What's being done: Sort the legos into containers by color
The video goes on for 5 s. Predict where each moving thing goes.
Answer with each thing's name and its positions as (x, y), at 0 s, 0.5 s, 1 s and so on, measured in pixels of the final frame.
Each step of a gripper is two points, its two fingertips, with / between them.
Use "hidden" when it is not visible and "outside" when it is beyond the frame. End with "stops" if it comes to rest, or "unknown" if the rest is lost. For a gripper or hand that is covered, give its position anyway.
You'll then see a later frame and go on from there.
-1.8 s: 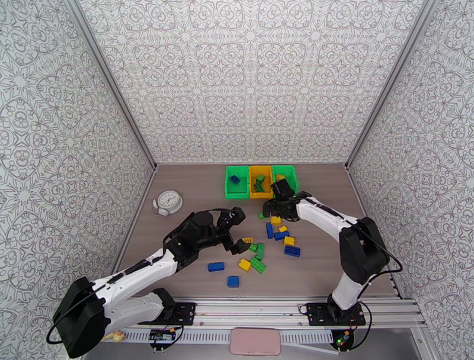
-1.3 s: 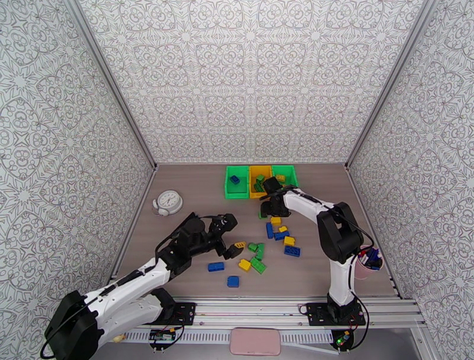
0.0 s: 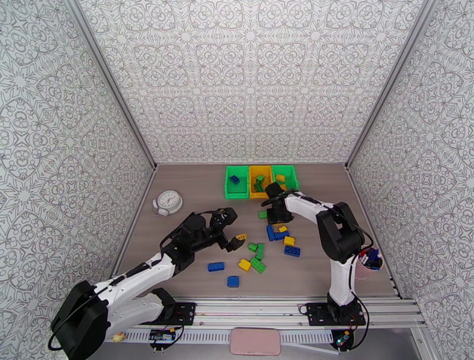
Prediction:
yellow square brick: (276, 221) hidden hidden hidden hidden (284, 181) stops
left gripper: (246, 236)/(233, 213) (251, 229)/(238, 208) (256, 223)/(243, 203) (254, 220)/(239, 203) (241, 233)/(223, 224) (230, 258)/(211, 255) (225, 266)/(210, 265) (222, 265)/(213, 266) (229, 244)/(220, 244) (239, 210)/(232, 209) (241, 197)/(234, 195)
right gripper: (272, 221)/(281, 220) (274, 204)/(283, 203) (277, 187)/(286, 186) (278, 180)/(288, 179) (279, 193)/(290, 189) (281, 210)/(292, 202) (281, 210)/(292, 203) (281, 210)/(292, 203) (282, 209)/(293, 201) stops

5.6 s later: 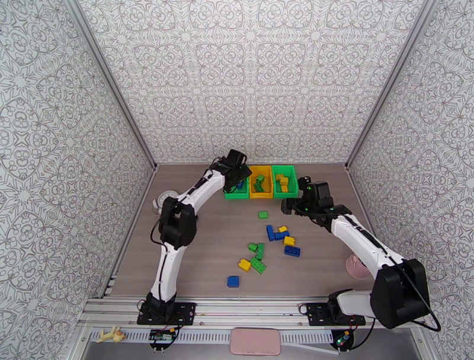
green square brick: (263, 215) (263, 215) (263, 215) (264, 216) (265, 217) hidden hidden hidden (261, 184) hidden (264, 184)
left gripper: (244, 181)/(236, 179) (243, 201)/(230, 192) (242, 220)/(225, 206) (243, 230)/(224, 214) (245, 234)/(227, 217) (251, 243)/(234, 224) (252, 245)/(235, 226) (251, 246)/(233, 228) (249, 247)/(231, 229) (250, 250)/(233, 232) (253, 255)/(238, 234)
right gripper: (285, 211)/(298, 204) (273, 213)/(286, 208) (260, 215)/(275, 212) (257, 217)/(270, 215) (261, 217)/(270, 216) (260, 204)/(269, 203) (257, 186)/(265, 184) (255, 181)/(264, 180) (255, 183)/(267, 181) (265, 199)/(277, 195) (277, 218)/(290, 214)

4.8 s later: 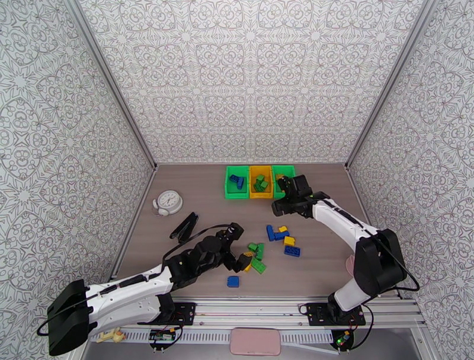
small yellow brick: (282, 229) (282, 229) hidden hidden hidden hidden hidden hidden (279, 189) stops
left gripper: (253, 253)/(236, 233) (254, 258)/(240, 236) (255, 260)/(241, 237) (256, 261)/(243, 239) (260, 257)/(247, 235) (268, 249)/(253, 228) (272, 242)/(256, 222) (267, 240)/(253, 219) (258, 245)/(243, 224) (251, 253)/(238, 230) (252, 254)/(239, 231)
right gripper: (276, 213)/(289, 209) (278, 225)/(291, 221) (279, 226)/(290, 223) (280, 228)/(289, 225) (280, 215)/(288, 213) (280, 194)/(287, 192) (280, 181)/(289, 179) (280, 188)/(291, 184) (275, 210)/(287, 206) (262, 231)/(276, 227) (266, 228)/(274, 227)

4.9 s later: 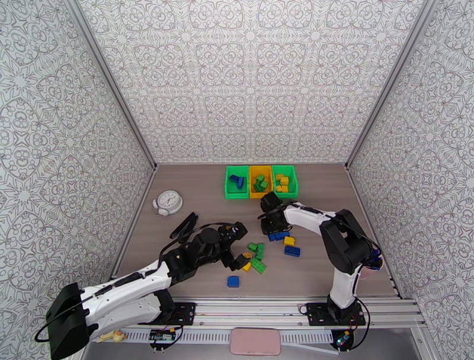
long blue brick: (271, 233) (270, 216) (261, 191) (250, 176) (239, 179) (235, 184) (235, 184) (235, 184) (235, 184) (235, 184) hidden
left gripper: (251, 255)/(238, 231) (253, 251)/(240, 228) (254, 247)/(239, 226) (253, 246)/(237, 226) (247, 248)/(229, 232) (242, 261)/(224, 251) (241, 278)/(225, 275) (238, 283)/(228, 281) (237, 274)/(228, 271) (237, 246)/(228, 243) (239, 202)/(231, 199)
right gripper: (267, 232)/(275, 230) (265, 215)/(273, 213) (258, 190)/(266, 189) (248, 175)/(256, 173) (240, 176)/(249, 173) (248, 186)/(260, 181) (259, 200)/(271, 194) (263, 204)/(276, 198) (268, 205)/(281, 199) (274, 207)/(287, 200) (278, 209)/(290, 201)

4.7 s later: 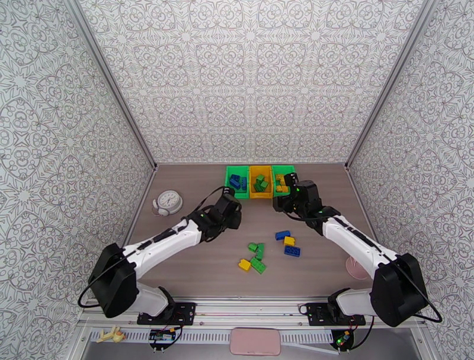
long blue brick: (282, 235) (282, 235) (282, 235) (282, 235) (282, 235) (282, 235) (282, 235) hidden hidden hidden (237, 184)
left gripper: (237, 224)/(229, 221) (240, 187)/(233, 184) (245, 182)/(235, 180) (246, 200)/(233, 189) (246, 216)/(231, 199) (244, 228)/(228, 208) (244, 229)/(229, 209) (243, 232)/(227, 212) (245, 237)/(230, 216) (246, 237)/(232, 216) (243, 240)/(230, 218)
right gripper: (276, 208)/(289, 201) (279, 209)/(291, 201) (279, 209)/(291, 201) (277, 219)/(290, 213) (275, 229)/(289, 224) (273, 236)/(289, 232) (277, 236)/(287, 234) (265, 210)/(274, 208) (242, 184)/(251, 182) (234, 180)/(243, 178) (239, 201)/(251, 197)

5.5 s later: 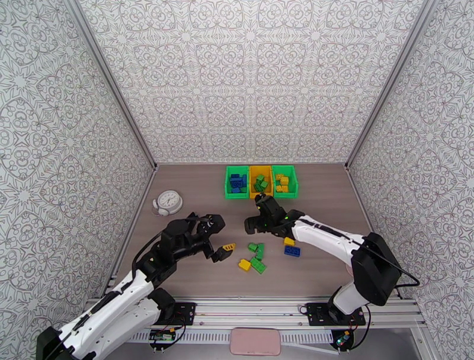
long green brick: (260, 250) (260, 250) (260, 250) (260, 250) hidden hidden hidden hidden hidden (256, 182) (256, 182)
left gripper: (235, 245)/(223, 221) (226, 260)/(214, 231) (230, 268)/(218, 241) (231, 268)/(219, 241) (233, 267)/(221, 241) (236, 265)/(224, 241) (246, 254)/(233, 231) (254, 244)/(240, 222) (256, 239)/(240, 219) (257, 238)/(240, 223) (263, 245)/(248, 236)
right gripper: (249, 231)/(262, 226) (249, 249)/(264, 246) (250, 253)/(266, 250) (254, 256)/(267, 253) (259, 256)/(267, 254) (261, 254)/(270, 252) (270, 217)/(277, 215) (273, 185)/(280, 184) (260, 180)/(268, 178) (263, 187)/(275, 184) (280, 202)/(292, 196)

